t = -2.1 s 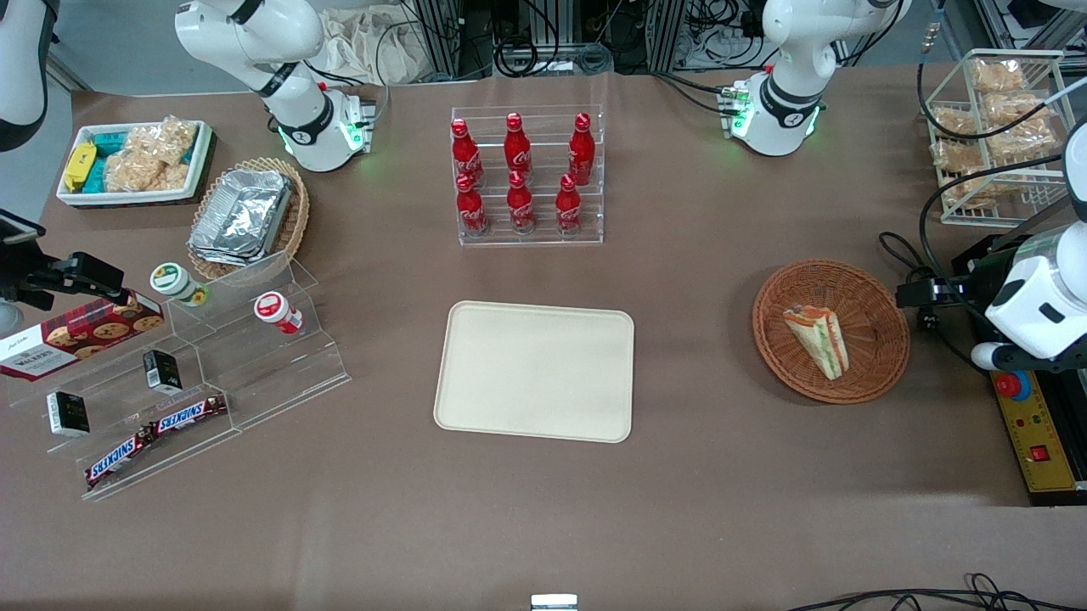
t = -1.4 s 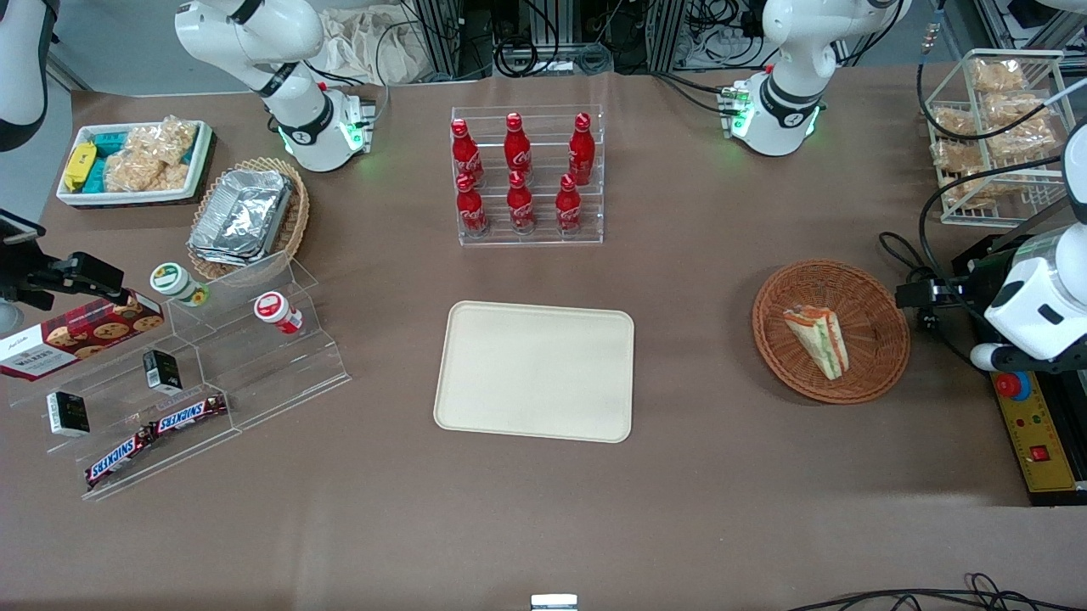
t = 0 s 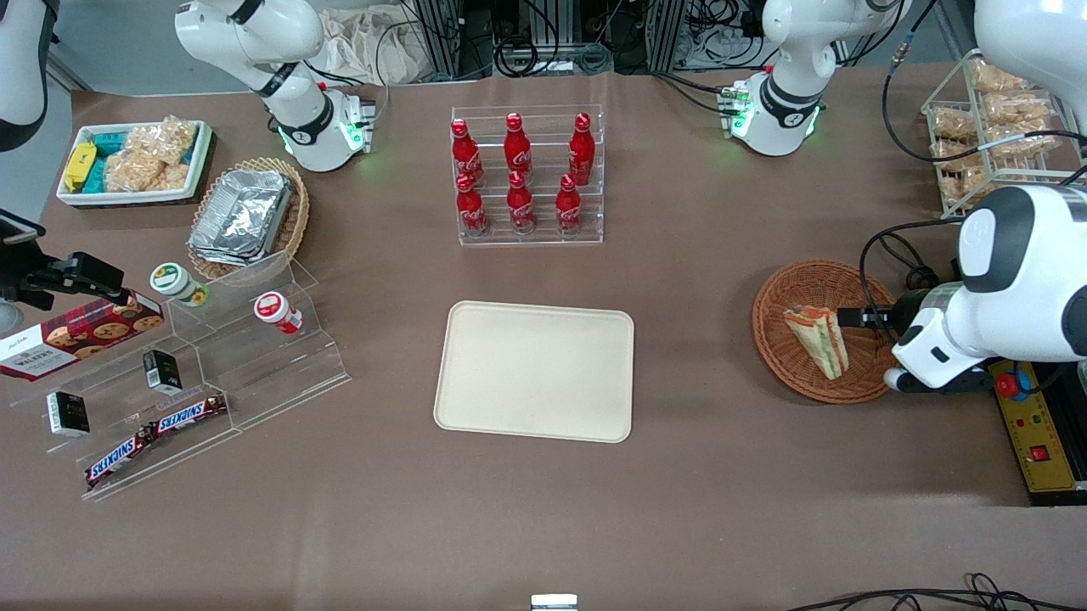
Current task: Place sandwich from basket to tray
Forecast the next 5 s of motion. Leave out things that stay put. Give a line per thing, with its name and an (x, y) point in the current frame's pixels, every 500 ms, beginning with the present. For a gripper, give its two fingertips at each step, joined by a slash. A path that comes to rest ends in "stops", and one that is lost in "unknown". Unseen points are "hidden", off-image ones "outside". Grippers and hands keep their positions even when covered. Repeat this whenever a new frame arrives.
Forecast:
wrapped triangular sandwich: (819, 339) (819, 339) (819, 339) (819, 339) (819, 339) (820, 340) (823, 343) (842, 343) (851, 338) (842, 334) hidden
gripper: (842, 318)/(896, 316) (825, 334)/(874, 325) (819, 344)/(863, 329) (810, 354)/(849, 334) (803, 348)/(839, 330) (802, 348)/(834, 332) (811, 347)/(826, 339) (830, 347)/(840, 341) (856, 335)/(869, 328) (768, 331)/(782, 328) (658, 338)/(672, 337)

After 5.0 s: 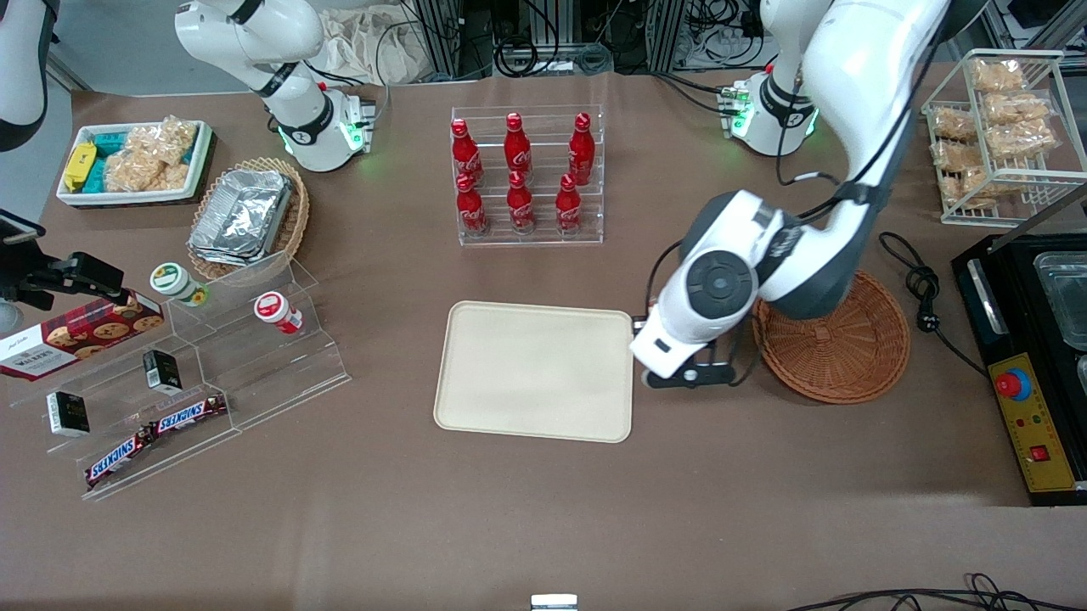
gripper: (662, 338)/(676, 337) (610, 352)/(622, 353) (594, 356)/(606, 357) (585, 360)/(610, 361) (586, 355)/(630, 357) (592, 351)/(638, 351) (592, 354)/(639, 353) (612, 359)/(661, 355) (682, 345)/(736, 336) (762, 329)/(821, 325) (807, 320)/(869, 319)

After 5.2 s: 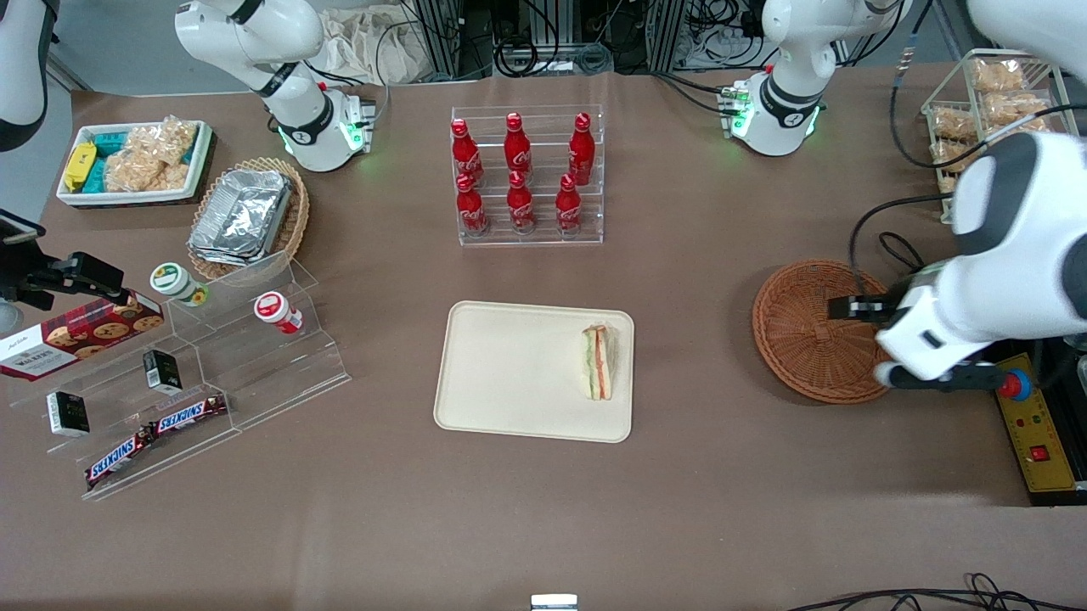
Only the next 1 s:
gripper: (839, 316)/(902, 315) (881, 311)/(945, 308) (886, 310)/(950, 306)

